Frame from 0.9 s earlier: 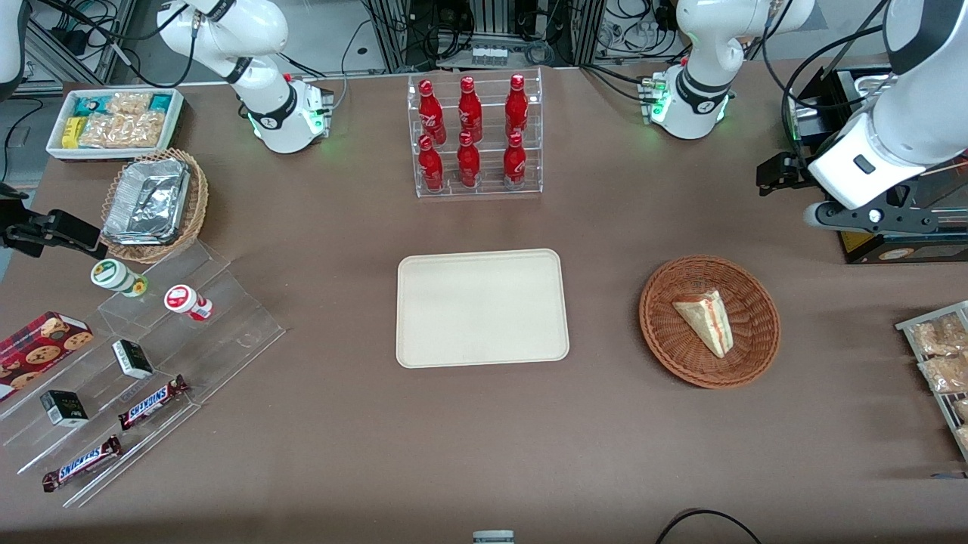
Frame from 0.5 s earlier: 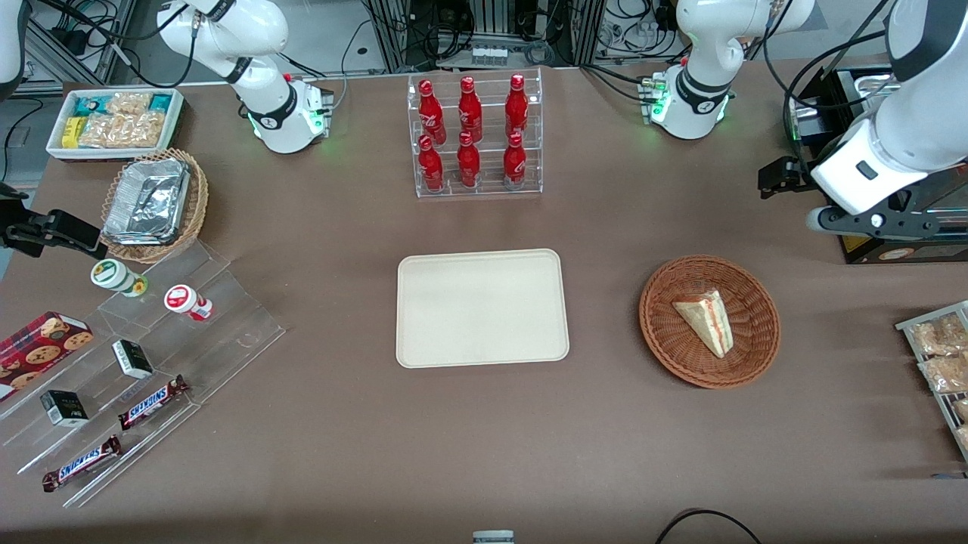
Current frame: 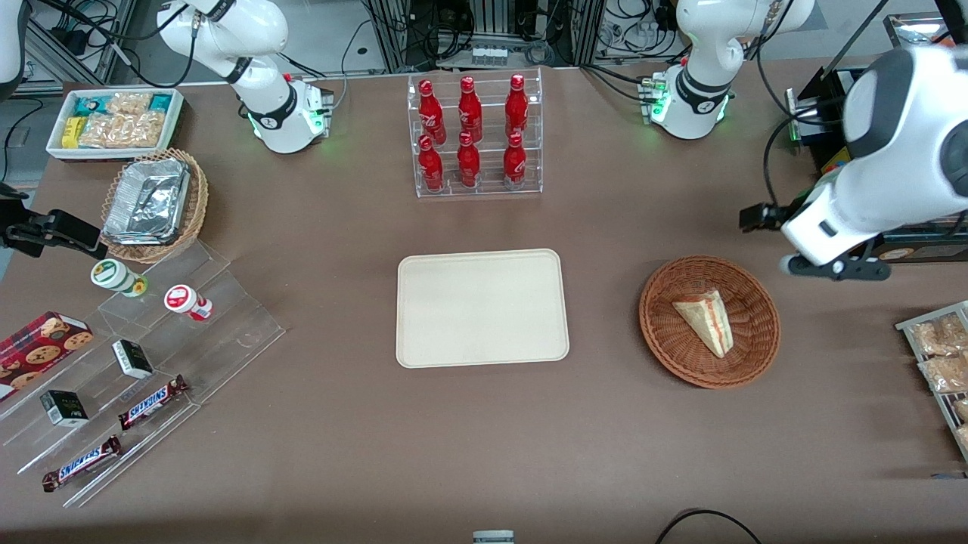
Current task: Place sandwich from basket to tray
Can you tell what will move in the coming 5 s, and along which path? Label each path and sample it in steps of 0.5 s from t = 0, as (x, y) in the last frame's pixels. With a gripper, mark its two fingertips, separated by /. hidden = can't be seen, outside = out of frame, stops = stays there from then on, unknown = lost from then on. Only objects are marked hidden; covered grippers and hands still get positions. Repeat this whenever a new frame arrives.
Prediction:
triangular sandwich: (706, 322) (706, 322) (706, 322) (706, 322) (706, 322) (706, 322) (702, 314) (623, 315) (560, 312) (502, 307) (482, 309)
gripper: (748, 226)/(803, 229) (715, 268)/(762, 267) (711, 301)/(748, 280) (703, 312)/(733, 287) (693, 319)/(722, 294) (699, 313)/(709, 304) (705, 300)/(711, 296) (617, 293)/(624, 291) (530, 289)/(537, 288) (483, 284)/(489, 283) (476, 293)/(485, 291)

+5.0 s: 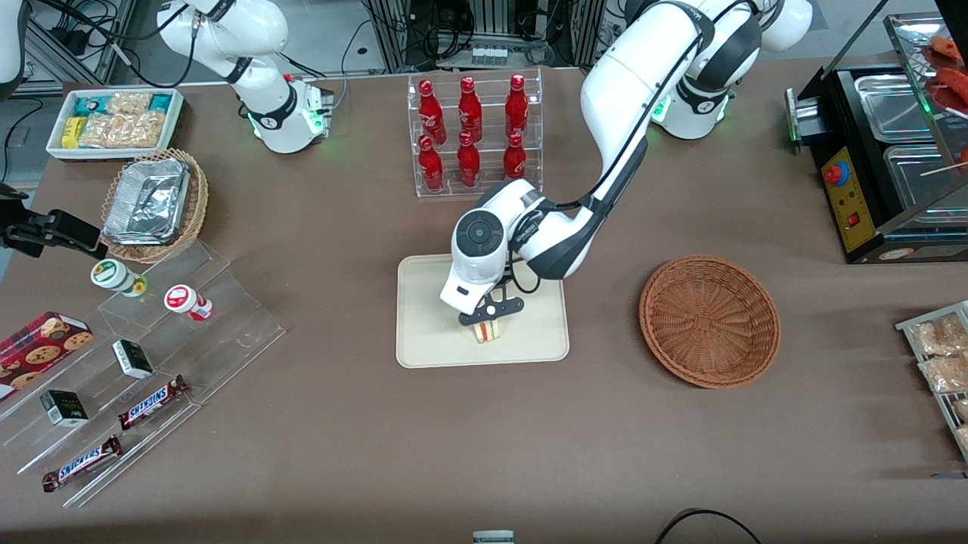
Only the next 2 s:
gripper: (475, 294)/(486, 291) (457, 297)/(496, 287) (527, 300)/(575, 295) (642, 298)/(693, 302) (732, 256)/(787, 264)

